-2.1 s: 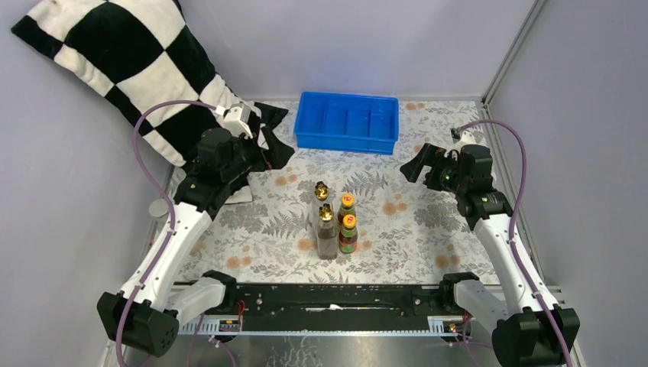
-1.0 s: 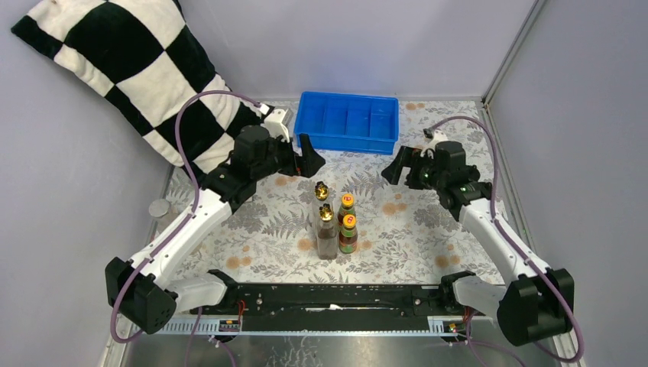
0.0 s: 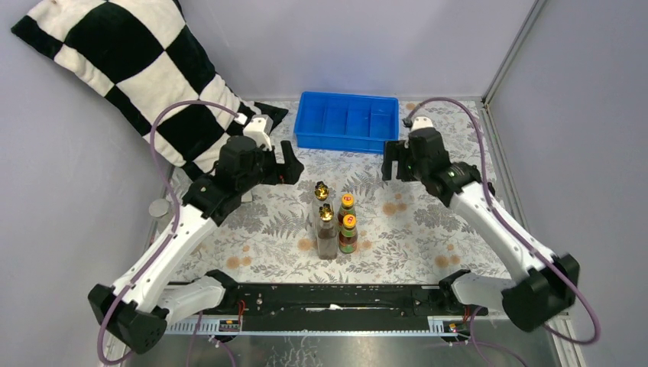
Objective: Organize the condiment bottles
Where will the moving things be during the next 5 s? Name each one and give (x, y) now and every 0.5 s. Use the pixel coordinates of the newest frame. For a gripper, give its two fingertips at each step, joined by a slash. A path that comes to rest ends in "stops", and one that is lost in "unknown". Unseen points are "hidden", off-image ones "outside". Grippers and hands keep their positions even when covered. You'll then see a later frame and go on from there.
blue divided bin: (347, 123) (347, 123) (348, 123) (348, 124) (346, 127) (345, 133) (352, 155) (348, 170) (346, 175) stops
robot's left gripper: (275, 163)/(301, 164) (261, 140)/(285, 133) (273, 129)/(296, 124) (276, 128)/(296, 125) (289, 128)/(291, 128) (287, 133)/(288, 133) (293, 166)/(294, 166) (289, 179)/(290, 179) (286, 184)/(295, 183) (283, 174)/(301, 172) (265, 145)/(294, 140)
robot's right gripper: (383, 168)/(411, 166) (389, 120)/(411, 123) (392, 132)/(411, 136) (390, 138)/(402, 140) (392, 137)/(396, 137) (395, 141)/(399, 142) (404, 170)/(408, 171) (397, 183)/(402, 183) (393, 186)/(397, 186) (377, 182)/(403, 184) (390, 149)/(420, 151)

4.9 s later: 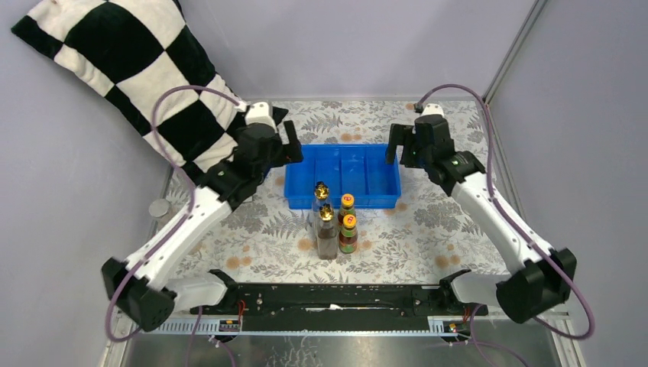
robot's left gripper: (268, 147)/(297, 142) (259, 160)/(287, 160) (273, 172)/(298, 176) (287, 172)/(311, 177) (281, 169)/(307, 173) (274, 174)/(301, 176) (272, 176)/(299, 179) stops
robot's right gripper: (387, 152)/(417, 154) (382, 177)/(409, 178) (380, 190)/(404, 188) (378, 194)/(401, 191) (356, 200)/(376, 190) (345, 208)/(363, 195) (342, 201)/(357, 191) (340, 198)/(350, 192) (341, 198)/(350, 192) (346, 198)/(356, 191) (344, 189)/(355, 182)

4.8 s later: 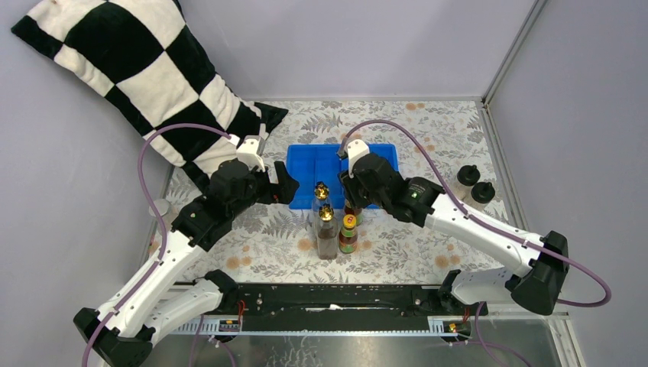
yellow-capped sauce bottle: (352, 207) (350, 198) (348, 181) (353, 166) (362, 150) (359, 143) (354, 144) (355, 148) stops
robot's right gripper: (346, 193)/(356, 186) (344, 185)/(354, 178) (341, 166)/(352, 159) (343, 148)/(354, 141) (356, 128)/(368, 123) (354, 122)/(365, 118) (350, 123)/(360, 119) (351, 123)/(361, 120) (352, 132)/(362, 129) stops

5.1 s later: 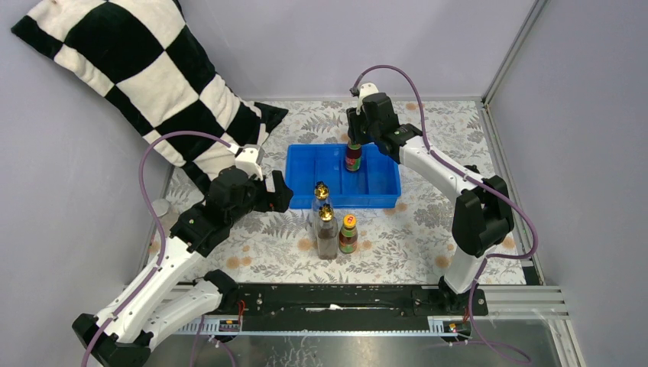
yellow-capped sauce bottle: (348, 235) (348, 235) (348, 235) (348, 235) (348, 235) (348, 235) (348, 235) (348, 235) (355, 225) (354, 205) (357, 219)
robot's right gripper: (350, 133)/(361, 130) (345, 135)/(368, 128) (373, 147)/(399, 141) (371, 222)/(390, 211) (358, 235)/(374, 220) (346, 230)/(361, 215) (342, 226)/(355, 213) (344, 222)/(353, 213) (353, 218)/(363, 209) (347, 191)/(358, 181) (357, 147)/(371, 139)

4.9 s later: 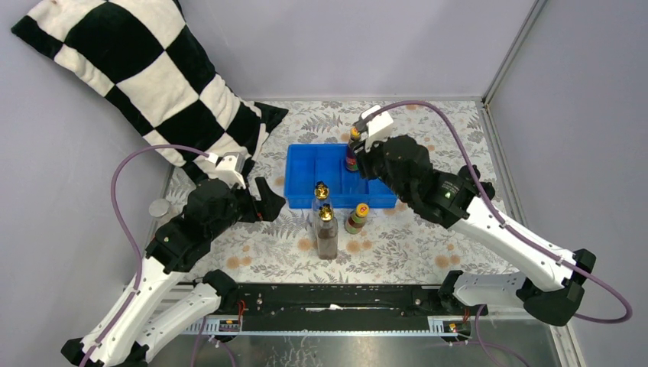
yellow-capped sauce bottle: (356, 220) (359, 215) (359, 215) (359, 215) (359, 215) (358, 215) (357, 215) (356, 216) (356, 216) (356, 203) (356, 189)
robot's left gripper: (257, 198)/(284, 199) (262, 203)/(287, 203) (269, 203)/(294, 202) stops
robot's right gripper: (354, 152)/(367, 144) (376, 189)/(405, 182) (381, 183)/(410, 179) (382, 210)/(408, 204) (361, 224)/(385, 213) (355, 209)/(376, 199) (352, 204)/(368, 197) (351, 200)/(362, 195) (354, 203)/(364, 197) (352, 191)/(362, 185) (345, 168)/(356, 162)

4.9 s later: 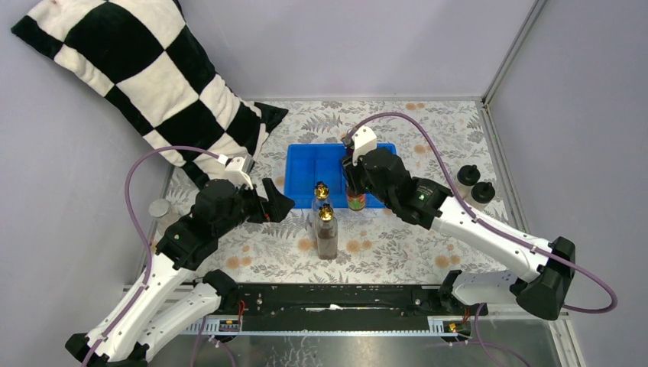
yellow-capped sauce bottle: (355, 192) (359, 179) (358, 168) (357, 170) stops
robot's right gripper: (345, 171)/(356, 165) (353, 157)/(365, 151) (352, 148)/(363, 143) (351, 149)/(362, 145) (351, 155)/(361, 151) (345, 154)/(364, 148) (344, 150)/(367, 143) (358, 157)/(386, 150) (371, 180)/(399, 173) (375, 199)/(400, 191) (372, 206)/(397, 197)

